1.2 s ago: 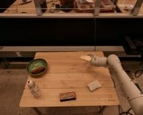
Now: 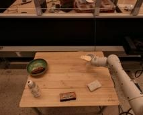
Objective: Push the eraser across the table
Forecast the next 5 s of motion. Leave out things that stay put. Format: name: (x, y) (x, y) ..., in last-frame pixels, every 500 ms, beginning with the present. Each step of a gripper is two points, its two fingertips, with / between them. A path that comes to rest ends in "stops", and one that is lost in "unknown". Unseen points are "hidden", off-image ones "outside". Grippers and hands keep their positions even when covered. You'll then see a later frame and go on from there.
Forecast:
robot's right gripper: (85, 64)/(80, 58) (85, 64)/(80, 58) (85, 64)/(80, 58) (87, 64)/(80, 58) (95, 72)/(84, 70) (95, 86)/(83, 86) (88, 92)/(82, 94) (74, 107)/(73, 108) (68, 107)/(67, 107) (67, 104)/(66, 104) (66, 99)/(66, 100)

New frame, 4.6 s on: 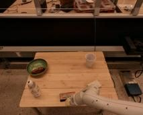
black eraser with orange label: (68, 96) (67, 94) (67, 90) (67, 86) (67, 82) (68, 79) (68, 77) (68, 74) (69, 71) (68, 68) (68, 65)
robot's right gripper: (67, 103)/(66, 103) (66, 99)/(65, 99) (68, 93)/(67, 93) (67, 89)/(66, 89) (67, 85)/(66, 85) (66, 82)/(65, 83) (67, 80)/(67, 80) (68, 76)/(67, 76) (68, 73)/(67, 73) (67, 70)/(67, 70) (67, 67)/(67, 67)

